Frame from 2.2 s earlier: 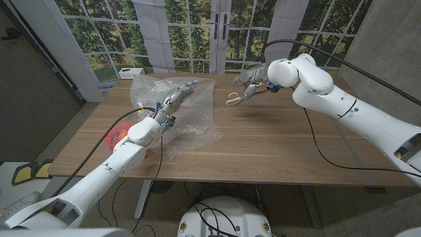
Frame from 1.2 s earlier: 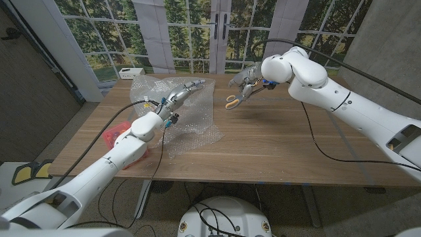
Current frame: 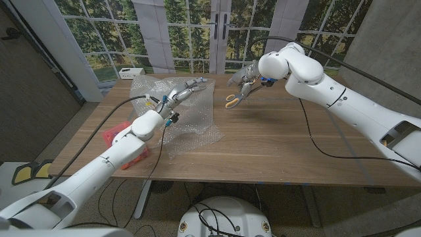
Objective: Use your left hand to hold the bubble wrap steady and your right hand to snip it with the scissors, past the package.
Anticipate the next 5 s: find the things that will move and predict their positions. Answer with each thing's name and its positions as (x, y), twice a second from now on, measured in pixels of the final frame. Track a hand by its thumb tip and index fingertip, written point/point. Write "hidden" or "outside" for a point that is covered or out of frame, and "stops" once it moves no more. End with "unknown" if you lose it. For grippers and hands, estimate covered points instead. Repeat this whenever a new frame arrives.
left robot hand: (206, 88)/(207, 80) (210, 89)/(211, 82) (212, 92)/(212, 86) (214, 94)/(213, 87) (215, 97)/(214, 89) (216, 98)/(216, 91) (216, 99)/(219, 92) (218, 100)/(222, 94) (219, 101)/(225, 95) stops
right robot hand: (241, 97)/(228, 86) (241, 96)/(227, 85) (240, 95)/(226, 85) (239, 95)/(225, 86) (239, 95)/(224, 86) (238, 95)/(223, 86) (237, 94)/(221, 86) (236, 94)/(220, 86) (236, 93)/(218, 86) stops

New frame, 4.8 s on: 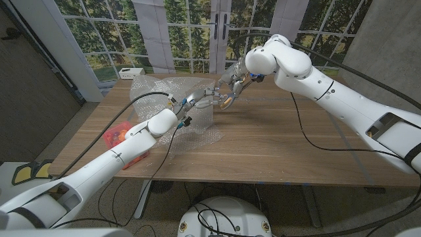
right robot hand: (234, 93)/(216, 87) (232, 92)/(214, 86) (231, 91)/(214, 85) (230, 90)/(213, 83) (230, 90)/(213, 83) (230, 90)/(213, 84) (229, 90)/(211, 83) (228, 90)/(210, 82) (227, 89)/(209, 81) (225, 89)/(208, 80) (224, 88)/(206, 79)

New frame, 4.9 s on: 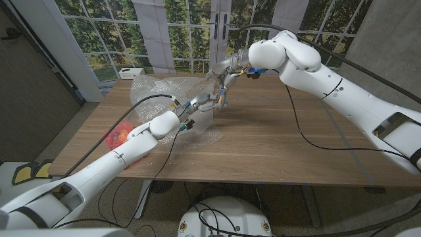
scissors with gray and orange handles: (226, 90) (229, 96) (231, 100) (230, 95) (225, 92) (221, 88) (218, 85) (215, 82) (213, 78) stops
left robot hand: (220, 106)/(224, 97) (219, 107)/(224, 99) (219, 107)/(224, 100) (218, 104)/(222, 97) (217, 102)/(221, 97) (215, 100)/(220, 96) (214, 97)/(220, 95) (212, 95)/(219, 93) (210, 92)/(218, 89) stops
right robot hand: (224, 88)/(207, 79) (222, 89)/(205, 79) (221, 88)/(205, 77) (224, 86)/(208, 73) (227, 79)/(212, 66) (230, 74)/(217, 59) (233, 68)/(221, 51) (237, 63)/(227, 45) (244, 63)/(237, 45) (247, 63)/(242, 45) (247, 63)/(242, 45)

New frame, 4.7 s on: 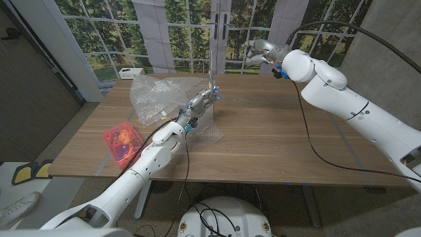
scissors with gray and orange handles: (212, 77) (212, 78) (213, 79) (213, 80) (214, 81) (211, 82) (205, 85) (206, 86) (208, 86) (205, 83) (202, 83)
left robot hand: (210, 91)/(218, 88) (211, 92)/(220, 89) (212, 93)/(221, 90) (213, 93)/(222, 91) (214, 93)/(220, 90) (214, 86)/(221, 92) (209, 81)/(220, 93) (209, 80)/(223, 95) (210, 78)/(224, 96) (207, 74)/(222, 93) (205, 74)/(219, 93)
right robot hand: (247, 63)/(242, 45) (246, 62)/(241, 45) (245, 61)/(240, 45) (244, 61)/(239, 45) (243, 60)/(239, 45) stops

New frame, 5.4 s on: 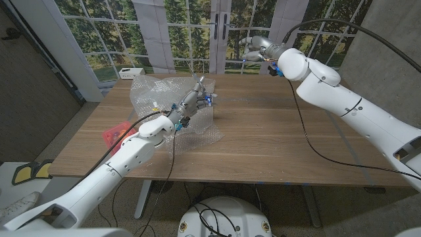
scissors with gray and orange handles: (199, 84) (197, 86) (198, 88) (199, 91) (199, 95) (196, 99) (193, 104) (190, 107) (187, 109) (184, 111) (180, 113)
left robot hand: (203, 77)/(217, 95) (201, 79)/(216, 98) (201, 82)/(216, 101) (202, 85)/(217, 105) (203, 89)/(218, 109) (200, 92)/(215, 113) (196, 97)/(211, 118) (193, 100)/(208, 121) (191, 102)/(206, 123) (188, 105)/(203, 126) (184, 107)/(200, 128)
right robot hand: (243, 58)/(239, 43) (241, 60)/(238, 45) (239, 62)/(236, 49) (238, 65)/(235, 53) (235, 68)/(234, 57) (229, 74)/(224, 64) (222, 81)/(215, 71) (218, 86)/(210, 75) (215, 90)/(207, 77) (212, 94)/(203, 80) (209, 98)/(199, 82)

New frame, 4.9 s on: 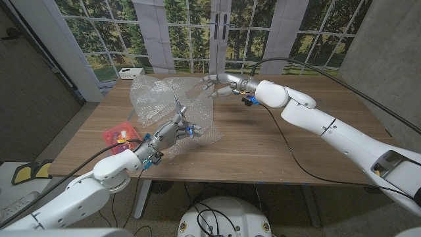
right robot hand: (210, 97)/(199, 82) (206, 101)/(196, 85) (203, 105)/(193, 88) (201, 109)/(192, 93) (200, 113)/(191, 97) (200, 116)/(192, 101) (201, 118)/(193, 103) (201, 123)/(192, 103) (202, 126)/(191, 102) (204, 126)/(191, 104) (206, 127)/(191, 105)

